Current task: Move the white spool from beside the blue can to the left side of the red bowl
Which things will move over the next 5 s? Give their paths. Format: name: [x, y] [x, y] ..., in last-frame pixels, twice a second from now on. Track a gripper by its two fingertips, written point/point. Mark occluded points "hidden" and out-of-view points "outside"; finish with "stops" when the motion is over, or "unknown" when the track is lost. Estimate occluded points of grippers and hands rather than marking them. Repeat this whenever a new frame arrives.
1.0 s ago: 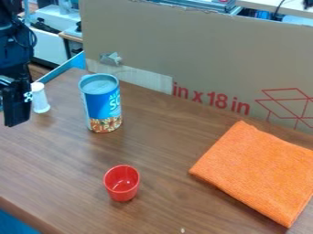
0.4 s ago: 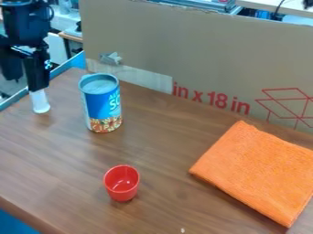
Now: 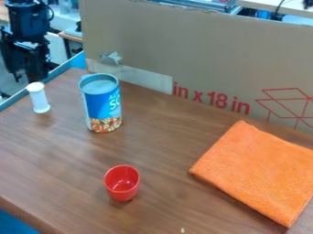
white spool: [39, 98] [39, 98] [39, 98] [38, 97] [37, 97] [37, 96] [30, 90] [24, 117] [33, 157] [52, 178] [46, 187]
black robot gripper: [37, 80]/[16, 71] [34, 85]/[13, 78] [38, 95]/[19, 89] [38, 96]/[20, 90] [38, 96]/[22, 92] [37, 97]/[23, 93] [29, 91]/[15, 86] [22, 118]/[8, 110] [28, 158]/[16, 147] [46, 181]/[35, 169] [39, 192]/[28, 176]

